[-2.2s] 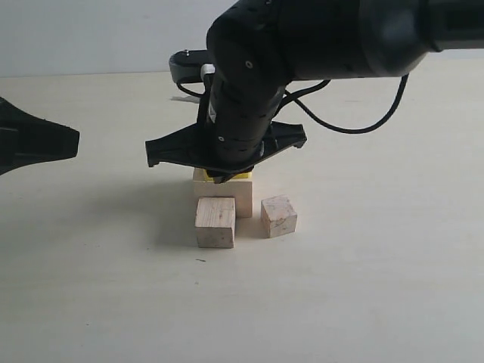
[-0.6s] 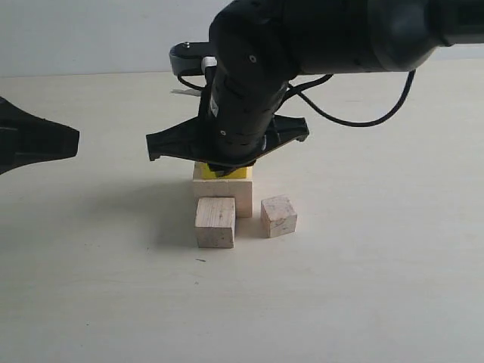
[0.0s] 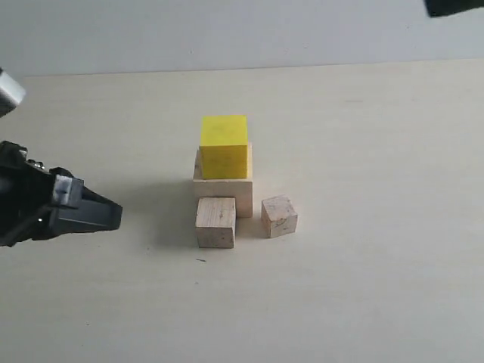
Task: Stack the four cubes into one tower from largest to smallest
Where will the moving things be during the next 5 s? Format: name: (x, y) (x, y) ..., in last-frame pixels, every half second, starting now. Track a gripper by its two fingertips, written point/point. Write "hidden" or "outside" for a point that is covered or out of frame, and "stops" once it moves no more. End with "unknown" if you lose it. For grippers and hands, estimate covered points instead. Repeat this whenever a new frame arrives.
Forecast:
medium wooden cube: (216, 222) (216, 222) (216, 222) (216, 222) (216, 222) (216, 222) (216, 222) (222, 222) (221, 220) (207, 233) (229, 229)
robot's left gripper: (99, 216)/(118, 215) (164, 238)/(202, 237) (170, 237)/(211, 236) (197, 229)/(240, 237) (191, 225)/(233, 232) (190, 223)/(233, 230) (198, 219)/(244, 226) (208, 227)/(252, 235) (208, 228)/(248, 236) (192, 246)/(231, 254) (198, 238)/(238, 241)
robot's right gripper: (423, 8)/(423, 8) outside outside stops

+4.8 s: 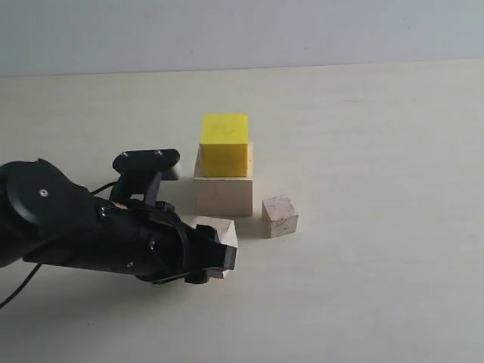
medium wooden cube: (214, 247) (252, 202) (222, 130) (219, 116) (217, 106) (220, 111) stops
robot's left gripper: (191, 256)/(231, 262) (219, 210)/(261, 211) (188, 136)/(234, 139) (186, 116)/(231, 116) (193, 114)/(237, 111) (198, 123)/(241, 121) (207, 122)/(250, 119) (201, 123)/(247, 121) (196, 108)/(257, 107) (137, 73)/(169, 73) (39, 64)/(40, 64)
robot's right gripper: outside outside outside outside outside outside outside outside outside outside (480, 64)/(480, 63)

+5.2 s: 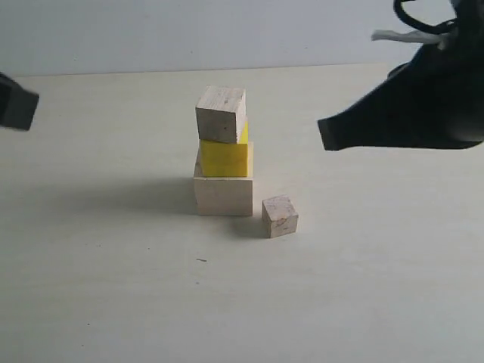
robot's left gripper: (10, 87)/(11, 87) (35, 146)/(36, 146) (47, 146)/(47, 146) stops
robot's right gripper: (386, 109)/(387, 108) (323, 106)/(324, 106) (267, 105)/(267, 105) (254, 124)/(254, 124) (249, 121)/(250, 121) (247, 114)/(247, 114) (250, 113)/(250, 113) (256, 124)/(256, 124) (245, 115)/(245, 115) stops

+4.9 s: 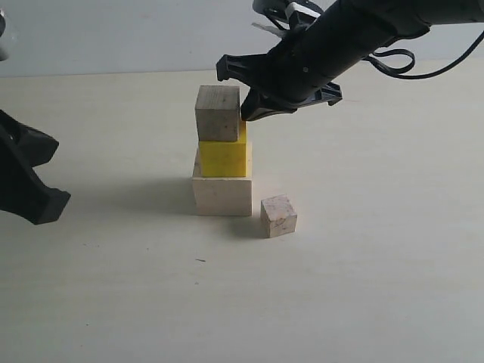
robot's right gripper: (243, 116)/(243, 116) (263, 119)/(263, 119) (265, 135)/(265, 135) (257, 145)/(257, 145) (247, 143)/(248, 143) (247, 143)/(247, 143) (262, 128)/(262, 128) (266, 128)/(266, 128) (246, 140)/(247, 140) (232, 142)/(232, 142) (229, 143)/(230, 143)

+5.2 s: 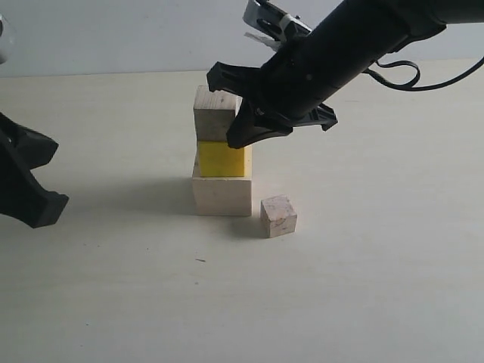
robot's left gripper: (46, 147)/(47, 148) (47, 147)/(47, 148) (48, 146)/(49, 146) (47, 145)/(48, 145) (30, 136)/(31, 136) (37, 156)/(37, 156) (39, 156)/(40, 157) (42, 154)/(43, 154) stops
robot's right gripper: (229, 142)/(230, 143) (230, 138)/(230, 138) (230, 139)/(231, 139) (236, 127)/(237, 127) (306, 191)/(306, 191) (321, 190)/(325, 189) (278, 210)/(288, 207) (277, 219)/(292, 215) (252, 216)/(299, 204) (246, 220)/(292, 209) (253, 220)/(298, 209)

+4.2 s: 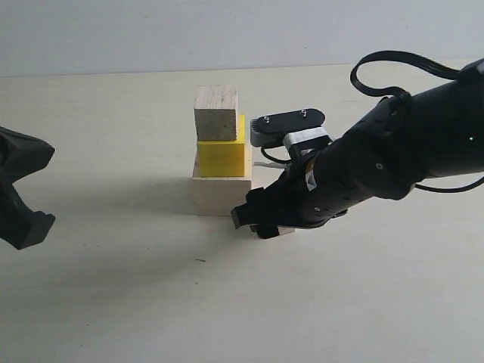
small wooden cube: (279, 216) hidden hidden hidden hidden hidden (265, 209) stops
robot's left gripper: (44, 152)/(44, 153) (44, 152)/(44, 153) (45, 151)/(46, 152) (46, 151)/(47, 152) (48, 150)/(49, 150) (48, 150)/(49, 150) (48, 150)/(49, 150) (45, 158)/(45, 159) (31, 161)/(31, 161) stops
robot's right gripper: (252, 224)/(298, 211) (248, 218)/(293, 207) (255, 222)/(300, 211) (258, 222)/(302, 210) (256, 222)/(301, 212) (264, 223)/(304, 204) (325, 196)/(340, 186) (337, 164)/(337, 164) (348, 145)/(349, 145) (306, 170)/(306, 169) (298, 173)/(298, 171)

